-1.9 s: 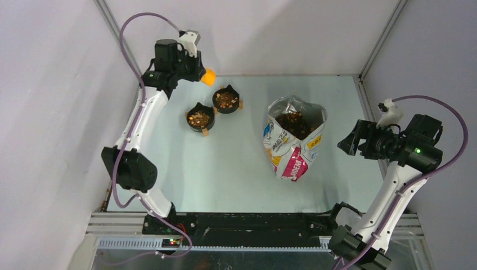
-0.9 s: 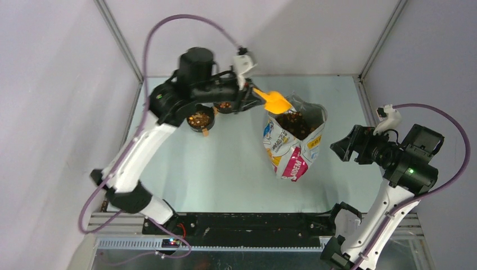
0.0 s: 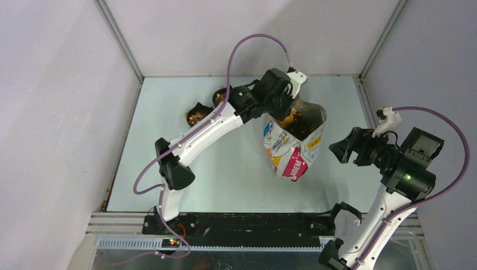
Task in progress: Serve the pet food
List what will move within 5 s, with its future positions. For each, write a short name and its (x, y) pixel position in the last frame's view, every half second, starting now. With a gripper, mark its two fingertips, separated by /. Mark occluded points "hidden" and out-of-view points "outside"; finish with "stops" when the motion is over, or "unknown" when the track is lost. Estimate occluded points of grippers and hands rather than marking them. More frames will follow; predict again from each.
orange plastic scoop: (288, 118) (292, 121) (293, 122) (293, 123) (295, 124) (297, 125) (293, 118) (289, 110) (285, 102) (282, 94) (250, 86)
robot's left gripper: (285, 110)/(288, 112) (286, 116)/(290, 118) (289, 119)/(293, 122) (289, 118)/(293, 119) (292, 119)/(295, 119) (294, 118)/(297, 118) (283, 112)/(286, 111) (270, 100)/(272, 98) (267, 98)/(267, 94) (266, 92)/(265, 89) (231, 78)/(230, 75)
robot's right gripper: (331, 145)/(350, 145) (331, 143)/(349, 143) (331, 142)/(349, 142) (332, 140)/(349, 141) (334, 138)/(351, 140) (336, 139)/(353, 142) (339, 142)/(358, 144) (341, 144)/(360, 148) (343, 144)/(362, 149) (344, 144)/(363, 149) (342, 141)/(359, 145)

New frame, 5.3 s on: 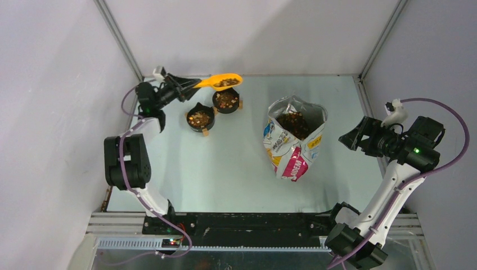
orange plastic scoop: (221, 81) (194, 88) (185, 101) (186, 113) (188, 114) (192, 114) (188, 113) (191, 118) (208, 145) (205, 167) (200, 170)
robot's left gripper: (202, 83)/(201, 80) (176, 90)/(174, 87) (168, 105)/(168, 102) (169, 114)/(170, 111) (174, 112)/(176, 110) (180, 110)/(182, 108) (183, 110)/(186, 110) (178, 107)/(183, 108) (199, 144)/(202, 144) (189, 163)/(191, 160) (183, 172)/(185, 162)

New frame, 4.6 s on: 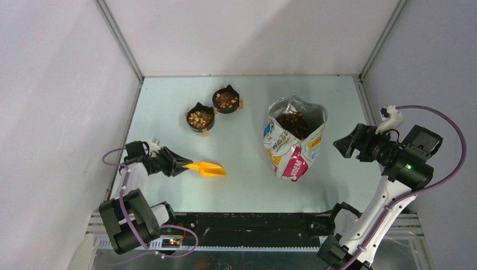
orange plastic scoop: (206, 169) (199, 170) stops
printed pet food bag: (294, 137) (294, 137) (294, 137) (294, 137) (294, 137) (294, 137) (294, 137) (295, 149) (295, 160) stops
robot's left gripper: (190, 165)/(192, 162) (182, 174)/(183, 162) (179, 177)/(185, 158) (198, 108)/(216, 114) (262, 68)/(275, 81) (283, 91)/(291, 98) (285, 92)/(287, 94) (276, 92)/(276, 92) (247, 93)/(255, 101) (266, 92)/(275, 105) (302, 113)/(305, 127)
robot's right gripper: (335, 142)/(353, 143) (335, 141)/(353, 143) (335, 140)/(352, 142) (331, 136)/(348, 135) (319, 130)/(333, 113) (293, 138)/(299, 124) (289, 138)/(290, 134) (294, 149)/(294, 149) (314, 174)/(313, 166) (311, 143)/(324, 124) (319, 137)/(337, 129)

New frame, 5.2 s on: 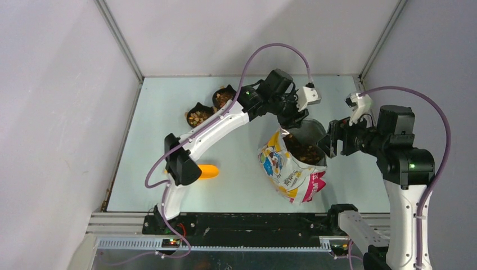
printed pet food bag: (295, 160) (290, 157) (269, 136) (269, 135) (269, 135) (269, 135) (274, 144) (284, 151) stops
robot's left gripper: (297, 116)/(300, 126) (287, 118)/(287, 118) (249, 104)/(253, 110) (217, 100)/(226, 117) (232, 107)/(239, 120) (243, 107)/(246, 115) (236, 120)/(236, 120) (234, 119)/(236, 123) (250, 112)/(251, 130) (266, 114)/(266, 127) (262, 132)/(262, 132)
robot's right gripper: (316, 142)/(334, 135) (314, 141)/(330, 135) (308, 149)/(316, 134) (316, 137)/(322, 121) (301, 127)/(304, 113) (297, 120)/(298, 118) (311, 135)/(311, 135) (313, 148)/(315, 140) (311, 151)/(316, 137) (309, 146)/(314, 134) (312, 147)/(314, 142)

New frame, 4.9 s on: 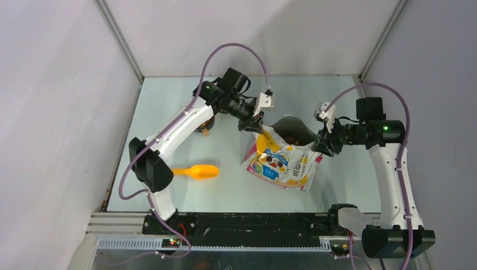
printed pet food bag: (284, 154) (281, 157) stops
robot's left gripper: (264, 131)/(264, 132) (252, 132)/(252, 132) (249, 138)/(249, 138) (249, 137)/(249, 137) (248, 136)/(248, 137) (271, 128)/(272, 137) (270, 139)/(270, 139) (270, 138)/(270, 138) (271, 138)/(271, 138) (269, 137)/(269, 138) (258, 139)/(258, 139)
robot's right gripper: (311, 148)/(314, 141) (317, 142)/(317, 142) (313, 142)/(313, 141) (296, 144)/(298, 131) (290, 136)/(290, 136) (290, 138)/(290, 138) (291, 142)/(291, 140) (276, 146)/(277, 138) (283, 142)/(285, 129) (281, 140)/(281, 137) (284, 138)/(284, 138)

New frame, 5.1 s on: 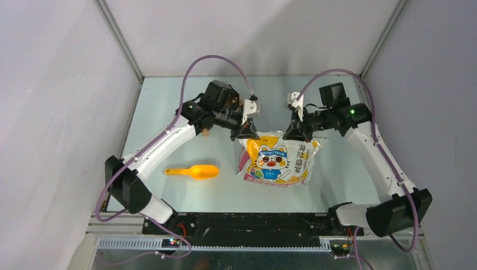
robot's left gripper: (258, 137)/(258, 137) (259, 134)/(259, 134) (259, 135)/(259, 135) (258, 137)/(258, 137) (258, 137)/(258, 137) (258, 138)/(258, 138) (257, 138)/(257, 138) (256, 138)/(256, 138) (255, 138)/(255, 138) (254, 134)/(255, 140) (273, 133)/(273, 136)
robot's right gripper: (283, 137)/(283, 137) (273, 139)/(274, 133) (269, 136)/(270, 132) (263, 133)/(263, 133) (278, 133)/(278, 132) (293, 136)/(293, 135) (304, 135)/(304, 135) (314, 136)/(314, 136) (322, 136)/(322, 135) (324, 139)/(326, 132) (301, 136)/(303, 128)

